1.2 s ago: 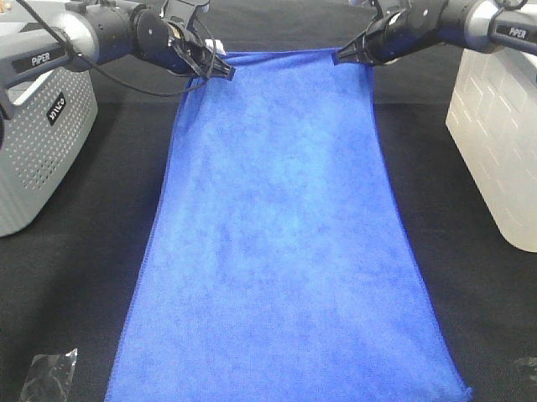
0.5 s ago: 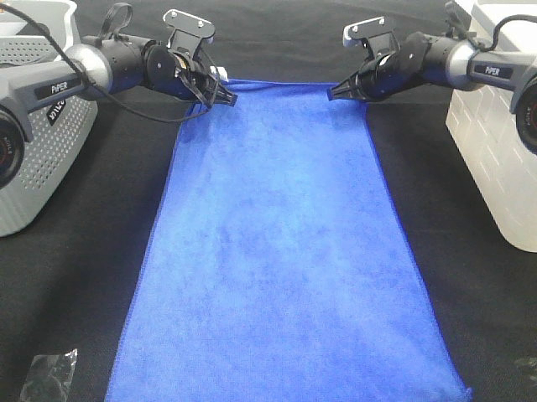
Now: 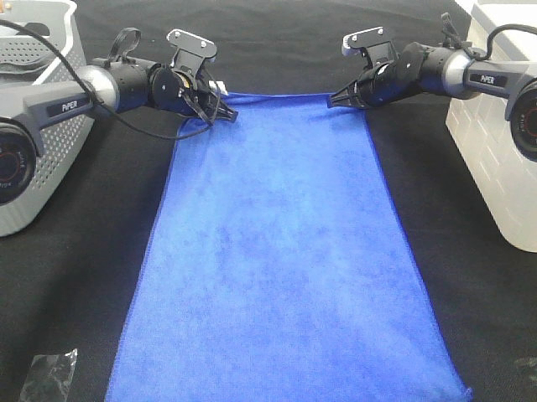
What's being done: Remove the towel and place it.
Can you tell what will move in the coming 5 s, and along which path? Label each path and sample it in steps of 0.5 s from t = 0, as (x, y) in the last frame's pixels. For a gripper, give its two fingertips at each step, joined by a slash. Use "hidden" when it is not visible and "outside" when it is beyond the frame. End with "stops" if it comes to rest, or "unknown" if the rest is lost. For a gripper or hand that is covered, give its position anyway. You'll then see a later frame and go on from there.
left gripper: (235, 119)/(237, 113) (214, 113)/(198, 105) (192, 106)/(160, 97) (160, 66)/(114, 57) (130, 19)/(76, 13) outside outside outside outside outside outside
right gripper: (329, 105)/(328, 99) (339, 97)/(352, 90) (350, 89)/(376, 82) (376, 58)/(410, 53) (403, 23)/(441, 21) outside outside outside outside outside outside

